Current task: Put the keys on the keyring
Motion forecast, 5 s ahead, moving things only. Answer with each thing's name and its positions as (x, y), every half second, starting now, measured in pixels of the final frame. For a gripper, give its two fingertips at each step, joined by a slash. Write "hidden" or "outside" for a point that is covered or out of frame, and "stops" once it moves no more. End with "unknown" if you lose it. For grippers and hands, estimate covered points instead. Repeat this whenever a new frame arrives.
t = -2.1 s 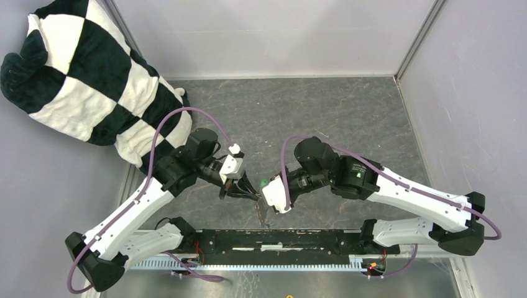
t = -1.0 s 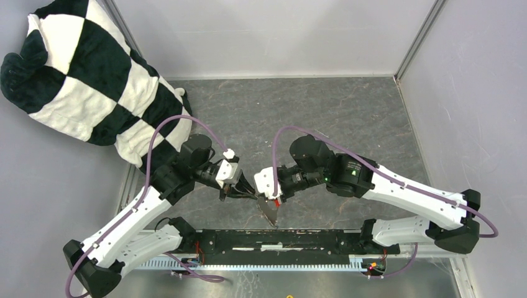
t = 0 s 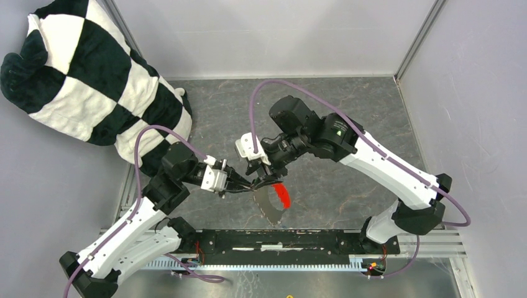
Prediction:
metal keyring holder with red handle: (273, 203) (263, 205) (261, 204) (270, 224) (274, 236) (274, 236) (274, 236) (273, 225) (271, 197) (273, 204) (269, 205)
key with blue tag: hidden hidden (259, 221) (251, 237) (246, 246) (246, 246) (246, 246) (251, 238) (265, 219) (268, 226) (265, 221)
key with green tag: hidden (259, 192) (252, 185) (319, 204) hidden hidden hidden hidden hidden hidden hidden
robot's left gripper: (263, 189)/(263, 189) (266, 193)/(266, 193) (265, 193)/(265, 193) (264, 198)/(264, 198) (265, 198)/(264, 199) (265, 194)/(262, 203) (264, 194)/(262, 203) (264, 191)/(260, 206) (268, 187)/(265, 201) (269, 187)/(267, 195) (267, 196)/(267, 196)
robot's right gripper: (251, 187)/(246, 175) (243, 182)/(238, 172) (246, 177)/(241, 168) (245, 170)/(242, 161) (274, 180)/(278, 165) (292, 221)/(297, 216) (288, 218)/(291, 215) (290, 214)/(290, 214) (279, 186)/(279, 186) (272, 191)/(272, 191) (270, 196)/(270, 196)

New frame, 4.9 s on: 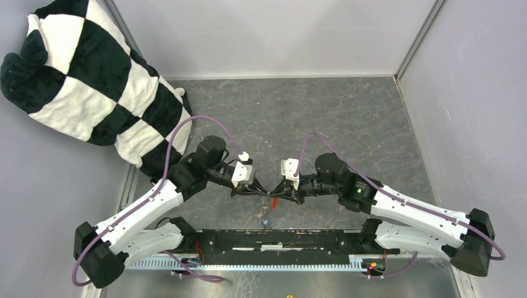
metal keyring holder with red handle: (269, 205) (269, 204) (268, 204) (268, 202) (268, 200) (269, 196) (269, 195) (270, 195) (274, 189) (288, 170) (294, 167)
key with blue tag: (265, 221) (264, 221) (263, 221) (264, 222) (267, 223) hidden hidden hidden hidden (287, 196) (286, 193)
robot's left gripper: (267, 194)/(267, 194) (266, 197)/(266, 198) (267, 197)/(266, 197) (264, 197)/(264, 197) (263, 193)/(263, 193) (266, 188)/(266, 188) (267, 187)/(267, 187) (269, 188)/(269, 188) (276, 174)/(276, 174) (283, 157)/(281, 175) (278, 144)/(281, 161)
robot's right gripper: (270, 195)/(270, 195) (268, 196)/(268, 196) (267, 198)/(267, 198) (271, 195)/(271, 187) (288, 182)/(304, 163) (313, 179)/(334, 178) (326, 200)/(351, 203) (330, 200)/(352, 209) (327, 163)/(352, 166) (332, 139)/(357, 142) (333, 149)/(357, 150)

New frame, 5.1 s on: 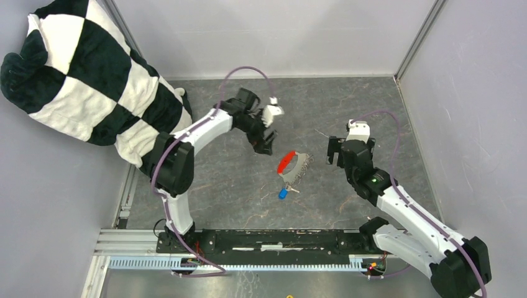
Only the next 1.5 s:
robot's left gripper: (264, 139)/(271, 153) (203, 144)/(220, 151) (196, 143)/(215, 148) (193, 141)/(212, 144)
robot's right gripper: (333, 150)/(357, 151) (360, 161)/(383, 165) (371, 151)/(395, 159) (360, 148)/(384, 150)

